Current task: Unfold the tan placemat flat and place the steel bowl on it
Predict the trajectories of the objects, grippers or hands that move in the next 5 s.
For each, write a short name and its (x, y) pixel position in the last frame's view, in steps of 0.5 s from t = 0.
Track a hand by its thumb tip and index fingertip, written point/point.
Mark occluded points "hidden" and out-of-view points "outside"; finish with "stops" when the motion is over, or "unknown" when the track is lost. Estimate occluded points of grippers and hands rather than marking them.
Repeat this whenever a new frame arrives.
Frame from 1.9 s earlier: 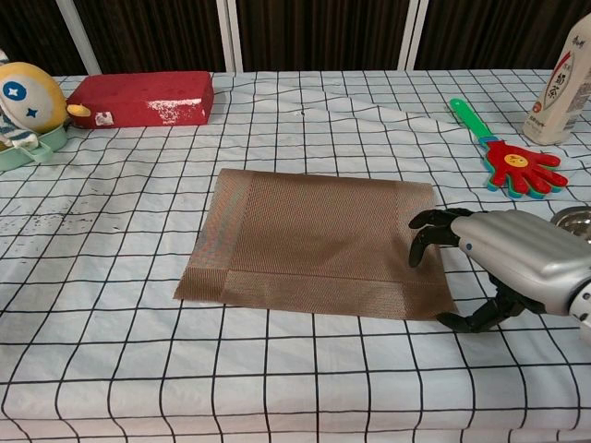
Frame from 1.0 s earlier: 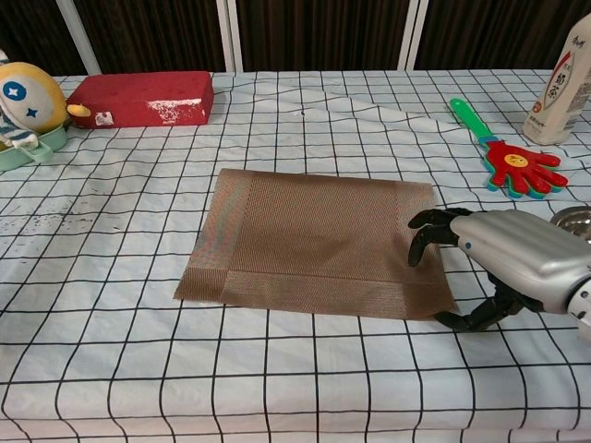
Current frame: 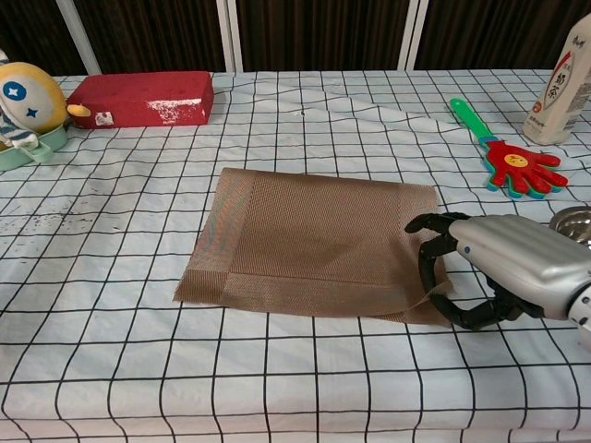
tan placemat: (320, 246) (320, 247) (321, 220) (323, 191) (328, 189) (329, 205) stops
right robot hand: (433, 298)/(429, 291) (424, 256)/(419, 246) (424, 115)/(426, 107) (420, 56)/(422, 47) (405, 47)/(410, 16) (395, 96)/(397, 22) (420, 206)/(390, 131) (466, 288)/(420, 206) (443, 315)/(400, 231) (441, 318)/(400, 237) (440, 319)/(404, 242)

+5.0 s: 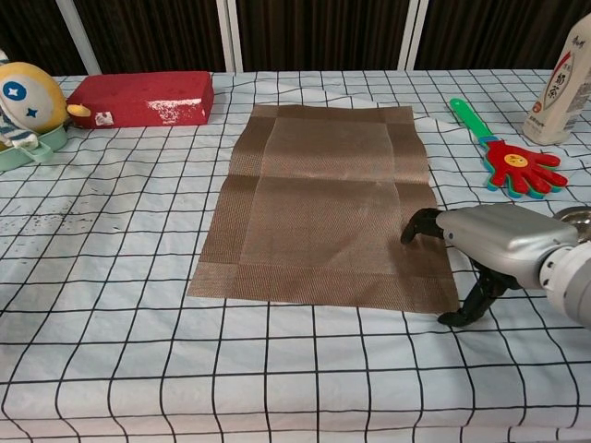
tan placemat: (329, 205) (326, 203) (325, 202) (318, 202) (303, 201) (300, 211) (312, 220) (346, 221) (385, 216) (430, 210) (440, 203)
right robot hand: (440, 319)/(404, 242) (425, 293)/(400, 249) (413, 275)/(406, 262) (396, 275)/(393, 268) (344, 284)/(340, 274) (335, 299)/(332, 288) (377, 289)/(372, 276) (465, 233)/(458, 219) (525, 185)/(517, 174) (575, 149)/(564, 139) (585, 132)/(573, 122)

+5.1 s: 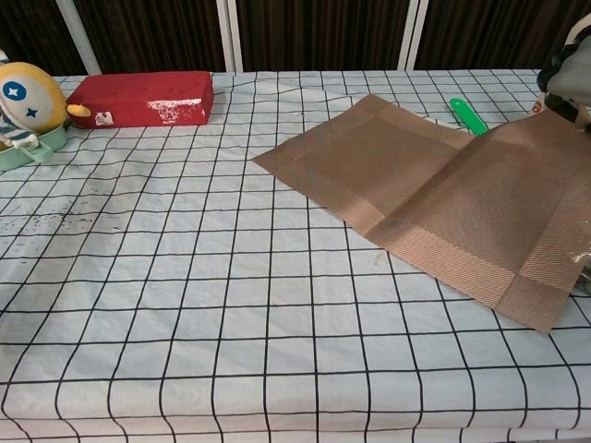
right robot hand: (587, 128)/(574, 119) (589, 115)/(542, 56) outside outside outside outside outside outside outside outside outside
left robot hand: outside outside outside (120, 118)/(168, 4) (163, 115)/(212, 25) (213, 116)/(265, 60) (241, 146)/(286, 106) (247, 156)/(292, 117) (248, 162)/(292, 125) (249, 166)/(294, 134) (252, 169)/(285, 147)

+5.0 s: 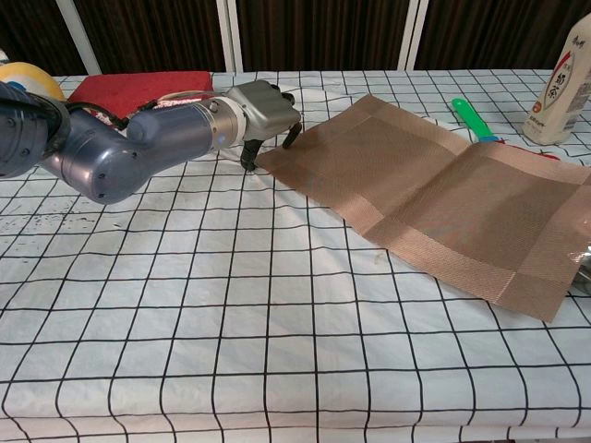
tan placemat: (435, 201) (435, 201) (436, 200) (438, 199) (435, 201) (426, 208) (388, 226) (367, 238) (353, 248) (344, 258) (330, 271)
left robot hand: (252, 169)/(285, 147) (254, 166)/(281, 149) (272, 150)/(288, 142) (284, 141)/(291, 138) (273, 142)/(280, 139) (262, 183)/(269, 179) (209, 213)/(216, 209) (185, 253)/(192, 249) (167, 292)/(174, 288) (155, 317)/(163, 313) (132, 328)/(140, 323)

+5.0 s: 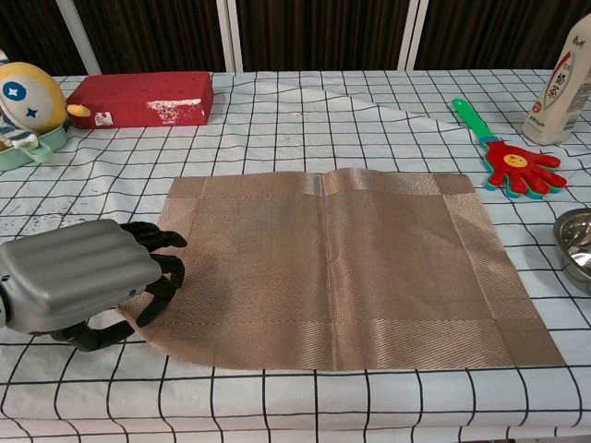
steel bowl: (586, 248) (586, 248) (586, 248) (586, 248) (586, 248) (586, 248) (586, 248) (586, 248) (586, 248) (583, 236) (561, 162)
right robot hand: outside outside outside outside outside outside (589, 291)/(585, 234) outside outside outside (579, 202)/(582, 188)
left robot hand: (132, 328)/(140, 323) (102, 364)/(145, 327) (91, 310)/(167, 216) (46, 210)/(95, 88) (0, 186)/(24, 54) (2, 171)/(17, 36) (3, 165)/(12, 30) (2, 161)/(6, 28) outside outside outside

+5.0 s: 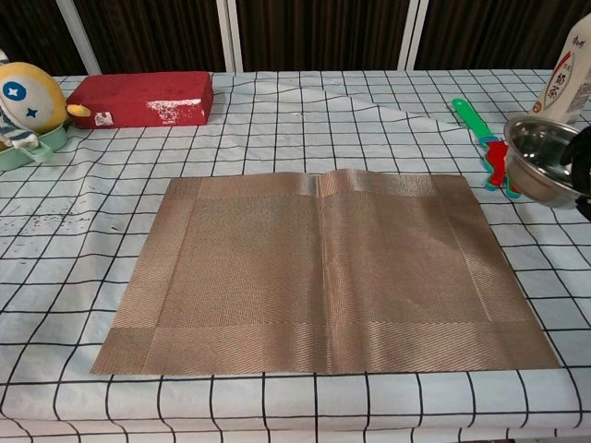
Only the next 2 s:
steel bowl: (561, 162) (438, 155) (361, 201) (349, 221) (344, 229)
right robot hand: (579, 202)/(582, 188) (457, 195)/(457, 183) (388, 239)/(380, 219) (404, 258)/(370, 198) (519, 206)/(480, 127)

